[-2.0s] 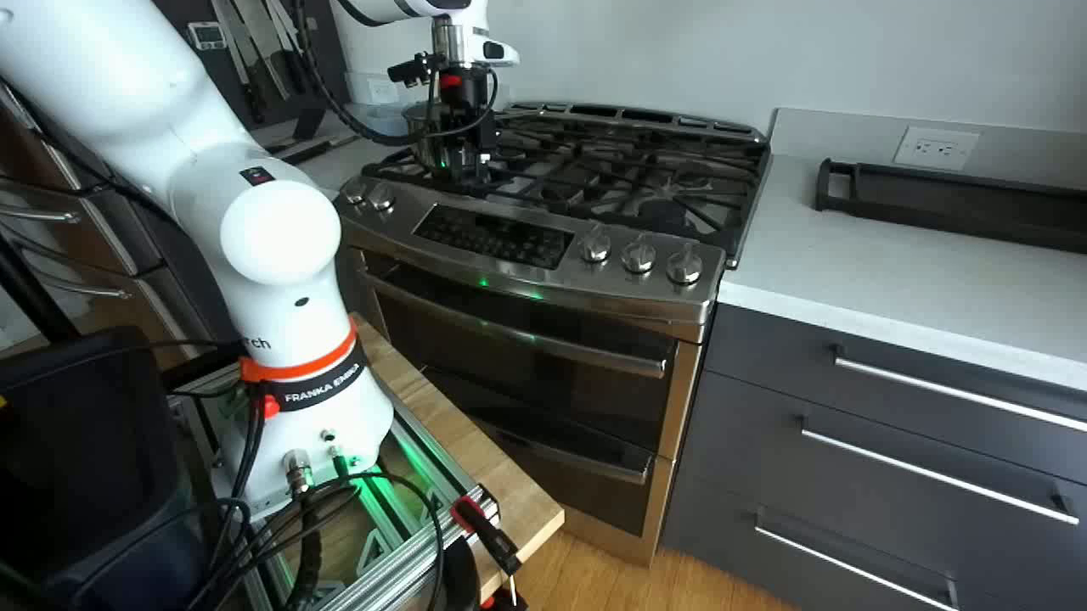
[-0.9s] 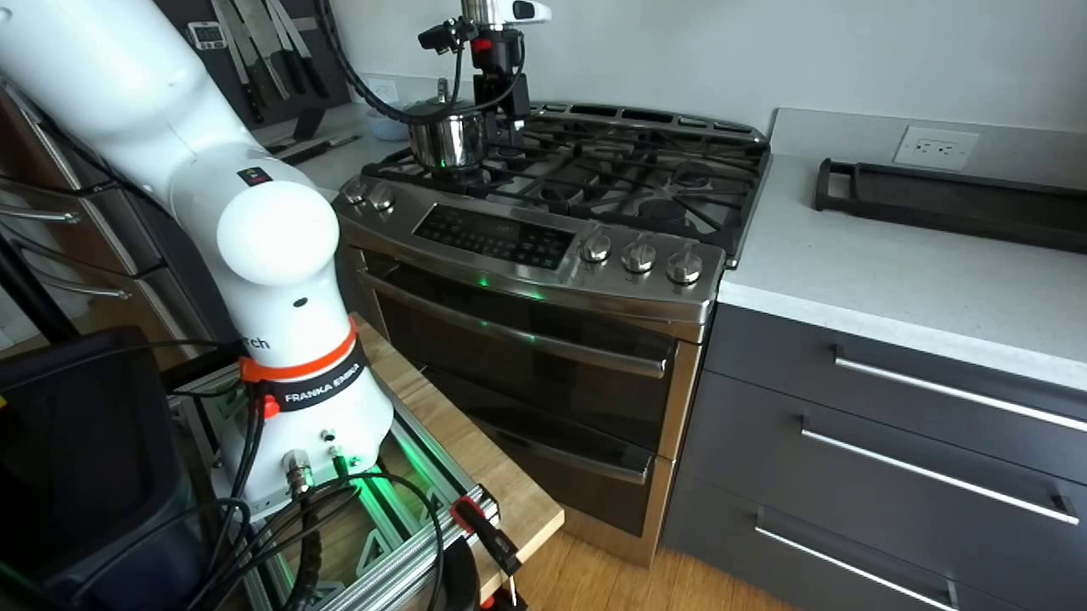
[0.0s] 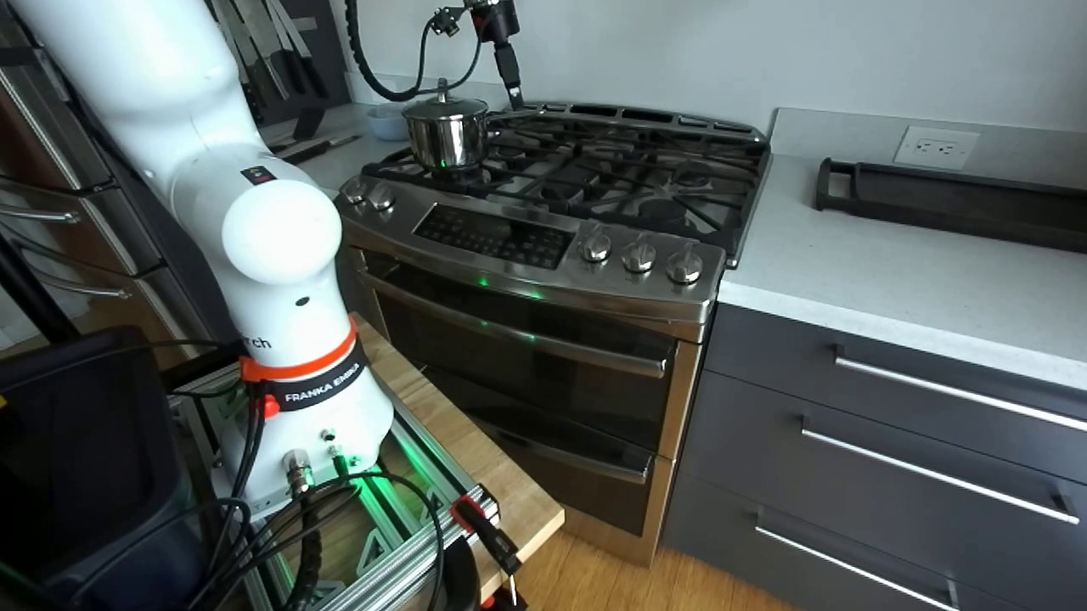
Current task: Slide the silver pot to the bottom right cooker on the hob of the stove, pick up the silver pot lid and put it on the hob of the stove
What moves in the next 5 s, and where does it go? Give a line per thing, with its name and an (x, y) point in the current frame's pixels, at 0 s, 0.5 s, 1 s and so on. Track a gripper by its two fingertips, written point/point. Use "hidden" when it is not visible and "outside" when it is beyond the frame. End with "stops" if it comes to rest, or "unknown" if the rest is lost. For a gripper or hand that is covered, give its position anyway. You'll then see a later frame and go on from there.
gripper: (521, 109)/(517, 102) (525, 116)/(525, 110) (526, 118)/(528, 115) (514, 117)/(521, 109) (512, 125)/(516, 121) (515, 125)/(519, 122) (518, 126)/(522, 123) (532, 130)/(538, 126) stops

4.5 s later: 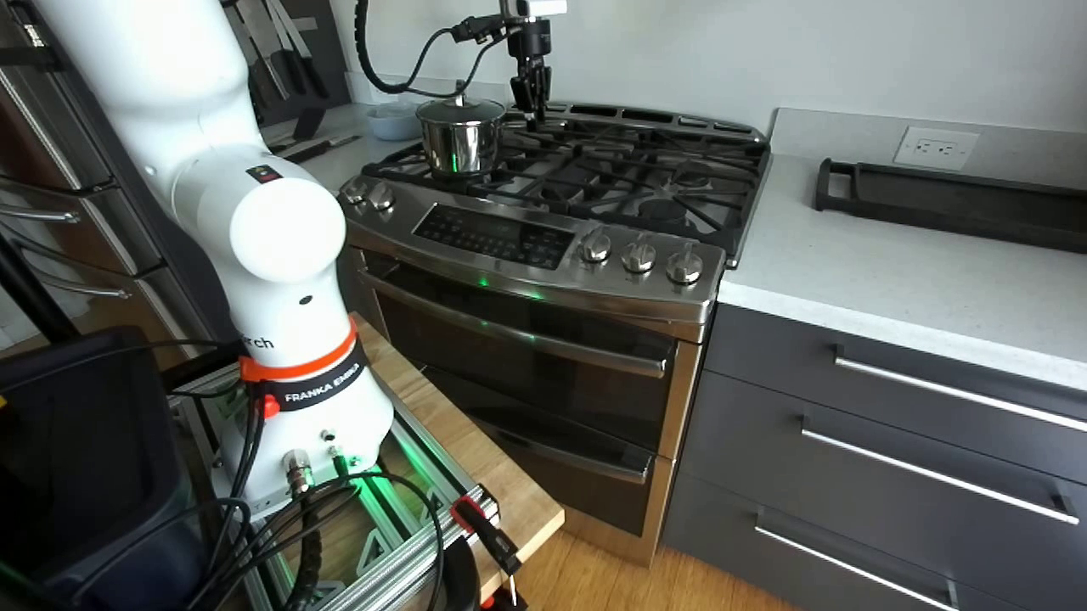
silver pot: (465, 139) (465, 139) (465, 139) (478, 136) (489, 138) (500, 141) (513, 142) (524, 144) (529, 145) (535, 147) (556, 149)
silver pot lid: (460, 110) (460, 110) (460, 110) (471, 108) (483, 109) (495, 112) (508, 114) (519, 114) (525, 115) (532, 116) (553, 118)
gripper: (535, 132)/(541, 128) (535, 132)/(541, 128) (536, 130)/(541, 126) (546, 117)/(551, 112) (558, 128)/(563, 124) (568, 129)/(574, 125) (581, 131)/(587, 127) (595, 133)/(602, 129) (600, 134)/(607, 130) (608, 139)/(614, 134) (632, 142)/(638, 138)

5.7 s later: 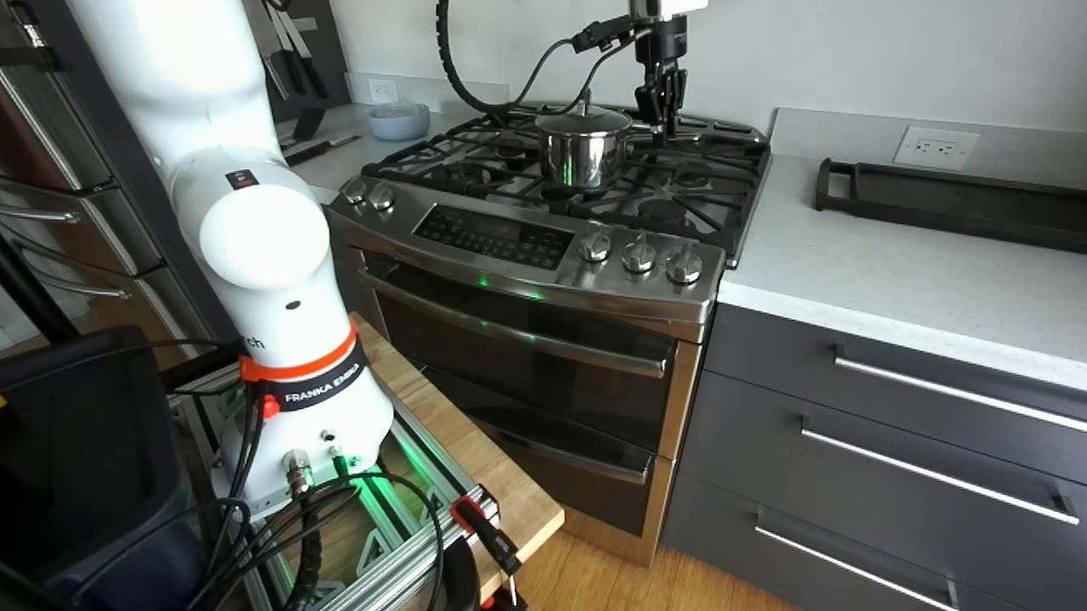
silver pot: (586, 151) (603, 156) (611, 156) (618, 154) (631, 157) (640, 158) (646, 159) stops
silver pot lid: (583, 120) (601, 124) (610, 122) (615, 122) (629, 124) (640, 126) (646, 127) stops
gripper: (662, 146)/(669, 141) (682, 151)/(689, 145) (693, 154)/(699, 148) (701, 146)/(706, 139) (721, 150)/(725, 142) (733, 151)/(737, 143) (740, 154)/(744, 146) (741, 154)/(746, 144) (748, 133)/(752, 112) (729, 93)/(713, 78) (710, 68)/(683, 57)

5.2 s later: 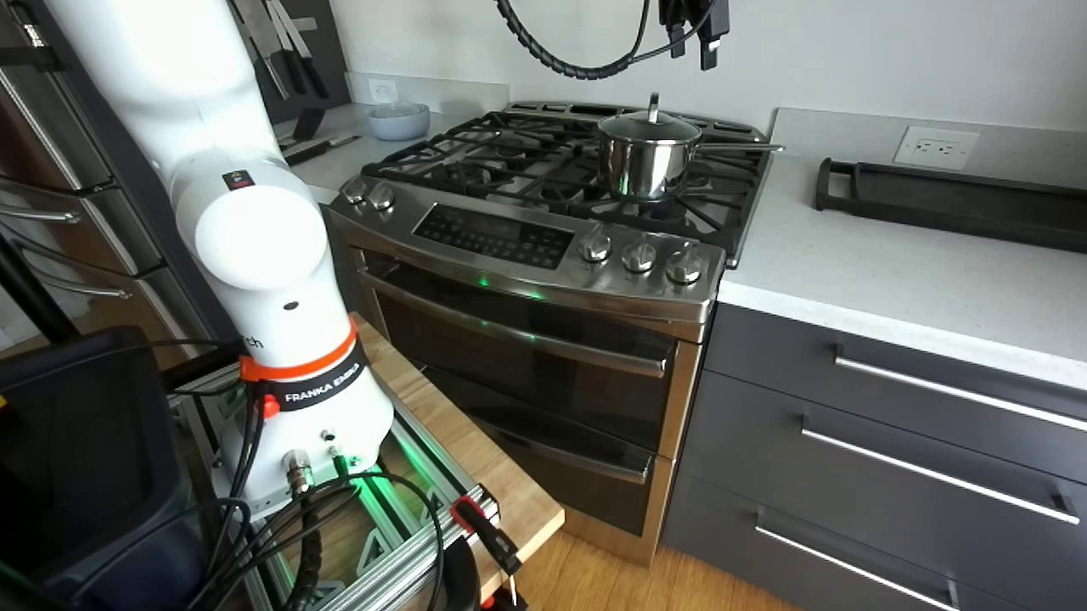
silver pot lid: (650, 127) (650, 127) (650, 127) (650, 127) (650, 127) (649, 127) (649, 124) (647, 95) (623, 87) (592, 85) (563, 86)
gripper: (709, 68)/(680, 58) (695, 59)/(651, 48) (685, 70)/(633, 65) (679, 78)/(626, 75) (679, 97)/(629, 93) (663, 108)/(641, 107) (658, 107)/(650, 106) (659, 77)/(651, 78) (613, 47)/(605, 48) (572, 60)/(565, 61) (569, 65)/(562, 65)

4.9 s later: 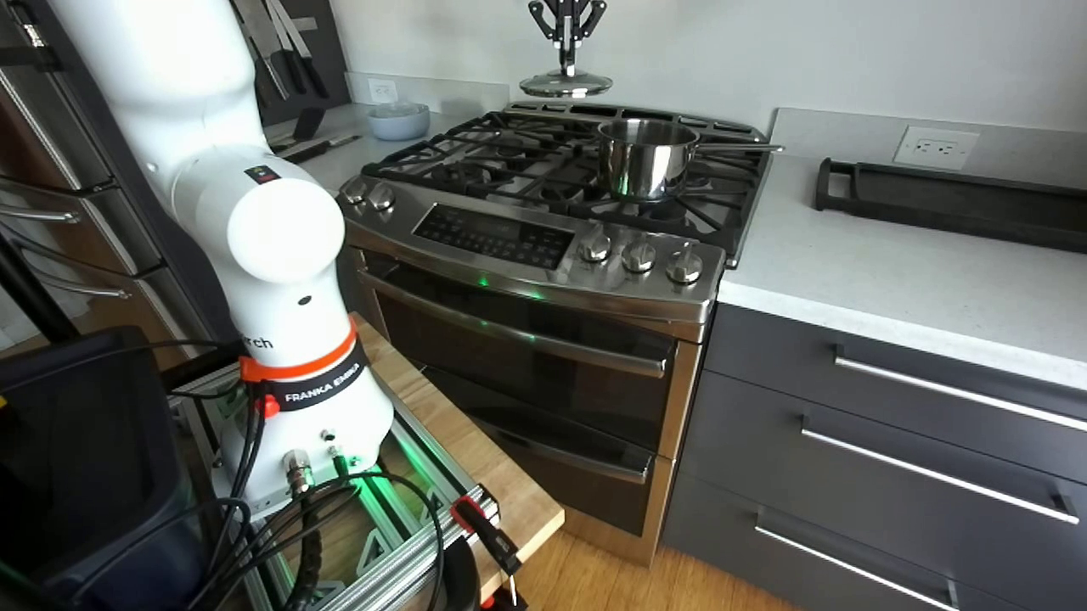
silver pot lid: (566, 83) (548, 104) (531, 124) (519, 140) (519, 147) (518, 154) stops
gripper: (571, 63)/(564, 64) (538, 75)/(531, 76) (524, 105)/(518, 106) (525, 123)/(519, 123) (527, 130)/(520, 131) (523, 138)/(517, 139) (522, 142)/(516, 143) (521, 143)/(515, 143) (519, 144)/(513, 144) (523, 143)/(507, 144) (543, 116)/(504, 121)

